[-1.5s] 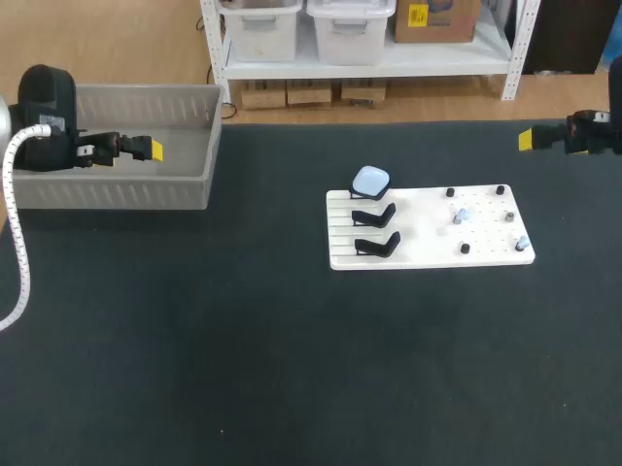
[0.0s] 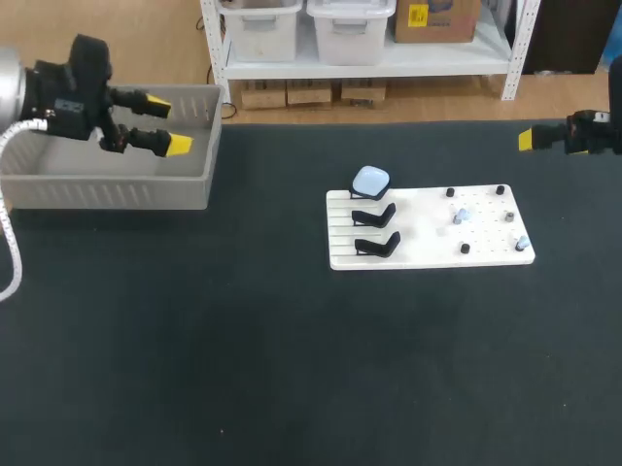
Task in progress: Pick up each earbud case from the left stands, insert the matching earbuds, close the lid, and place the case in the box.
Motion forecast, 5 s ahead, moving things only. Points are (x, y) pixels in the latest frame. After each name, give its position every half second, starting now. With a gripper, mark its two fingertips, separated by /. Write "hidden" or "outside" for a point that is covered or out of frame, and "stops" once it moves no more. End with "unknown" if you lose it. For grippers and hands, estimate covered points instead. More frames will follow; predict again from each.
robot's left gripper: (167, 112)/(186, 143) (207, 101)/(209, 142) (218, 101)/(213, 138) (232, 110)/(226, 148) (267, 119)/(260, 155) (288, 123)/(281, 158) (309, 141)/(305, 178) (322, 155)/(318, 194) (331, 169)/(328, 193) (341, 170)/(338, 194) (349, 166)/(346, 192)

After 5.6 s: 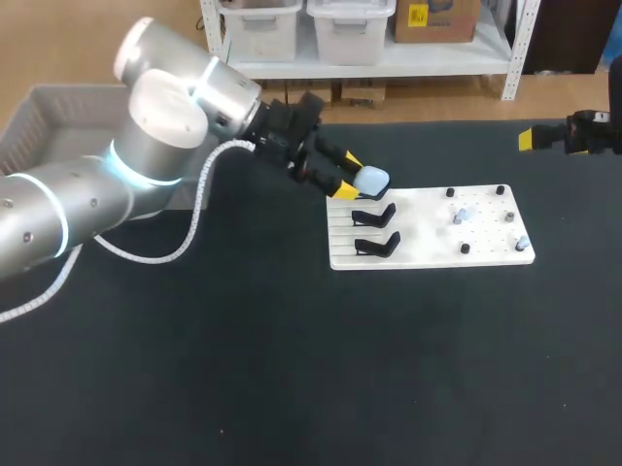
light blue earbud case: (370, 181) (370, 181) (370, 181) (371, 180) (370, 170) (361, 143) (357, 130) (359, 139) (365, 142) stops
robot's left gripper: (359, 170)/(356, 193) (364, 171)/(360, 193) (367, 173)/(364, 193) (370, 175)/(368, 192) (370, 175)/(369, 183) (361, 142)/(359, 151) (359, 128)/(356, 137) (362, 141)/(360, 151) (365, 142)/(366, 153) stops

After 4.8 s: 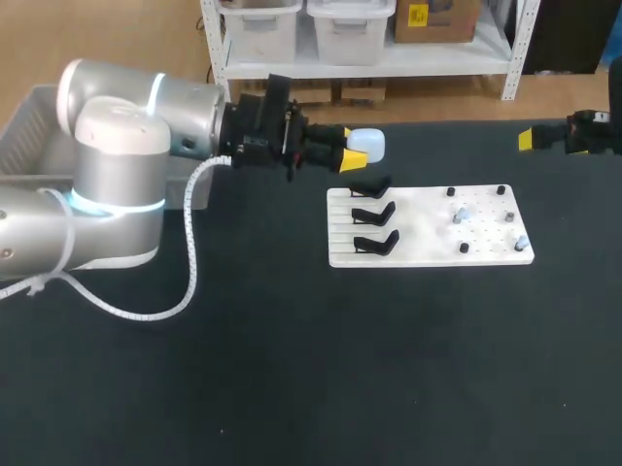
robot's right gripper: (522, 145)/(565, 148) (506, 148)/(549, 146) (456, 163)/(498, 154) (424, 171)/(468, 158) (399, 163)/(445, 154) (374, 153)/(418, 146) (374, 152)/(418, 147) (374, 151)/(418, 146) (376, 140)/(420, 135) (405, 134)/(450, 115) (466, 181)/(519, 162)

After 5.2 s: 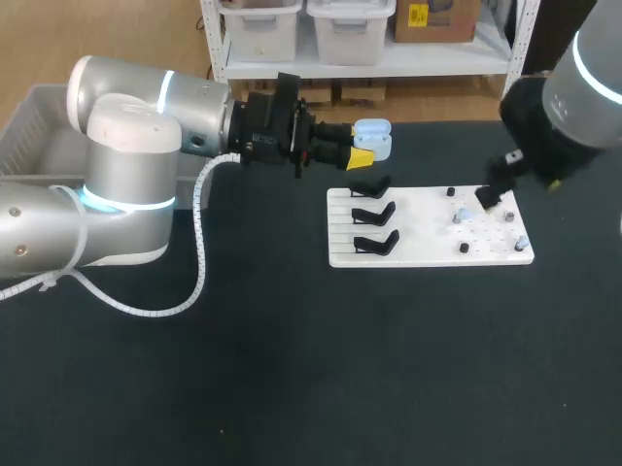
light blue earbud: (523, 243) (523, 243) (523, 243) (523, 243) (523, 243) (523, 243) (523, 243) (523, 243) (518, 239) (509, 233) (500, 227)
robot's right gripper: (485, 204)/(539, 183) (504, 239)/(559, 217) (503, 258)/(548, 240) (511, 250)/(538, 240) (513, 247)/(536, 238) (513, 248)/(534, 239) (514, 247)/(532, 238) (517, 248)/(533, 241) (517, 249)/(532, 243) (519, 248)/(529, 243) (503, 234)/(515, 229)

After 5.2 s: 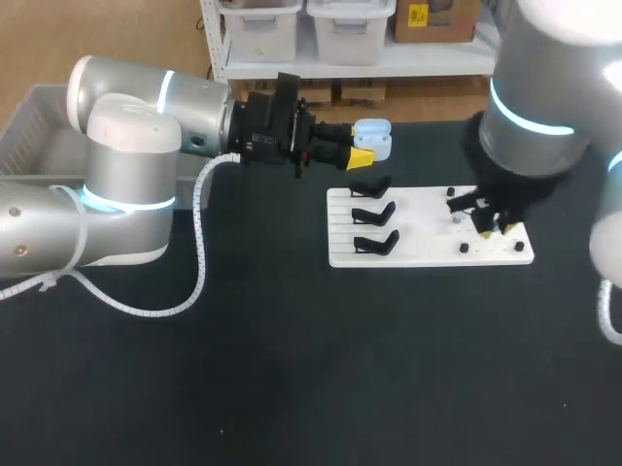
light blue earbud case: (372, 141) (372, 141) (372, 142) (373, 147) (374, 151) (378, 159) (381, 163) (384, 165) stops
light blue earbud: (497, 224) (474, 220) (453, 211) (439, 183) (425, 155) (415, 154) (416, 154) (406, 157) (396, 157) (388, 154) (386, 158)
robot's left gripper: (373, 145)/(373, 155) (373, 145)/(373, 155) (373, 145)/(373, 155) (374, 146)/(374, 157) (376, 155)/(375, 167) (379, 163)/(379, 174) (382, 167)/(381, 178) (387, 169)/(386, 181) stops
robot's right gripper: (490, 233)/(502, 229) (452, 223)/(465, 220) (441, 215)/(454, 213) (430, 176)/(444, 178) (421, 159)/(434, 161) (411, 158)/(424, 160) (411, 158)/(424, 160) (405, 158)/(417, 161) (395, 153)/(407, 157) (390, 152)/(401, 156) (391, 157)/(402, 161)

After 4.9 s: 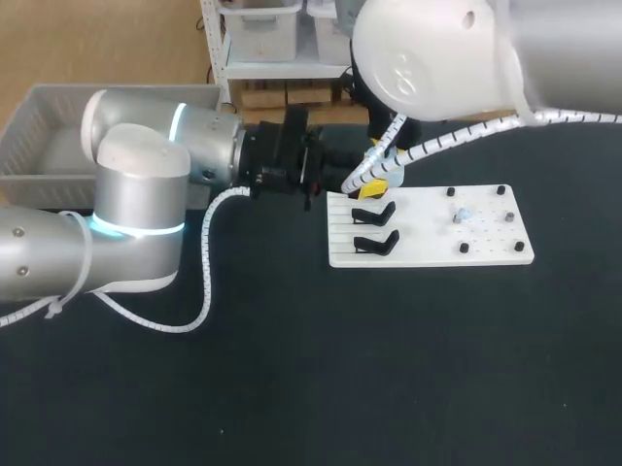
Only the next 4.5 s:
robot's right gripper: (392, 156)/(403, 161) (386, 158)/(397, 161) (387, 158)/(398, 162) (390, 161)/(401, 165) (369, 150)/(405, 161) (428, 151)/(464, 160) (458, 178)/(493, 187) (461, 197)/(488, 205) (460, 210)/(484, 217) (458, 213)/(478, 219)

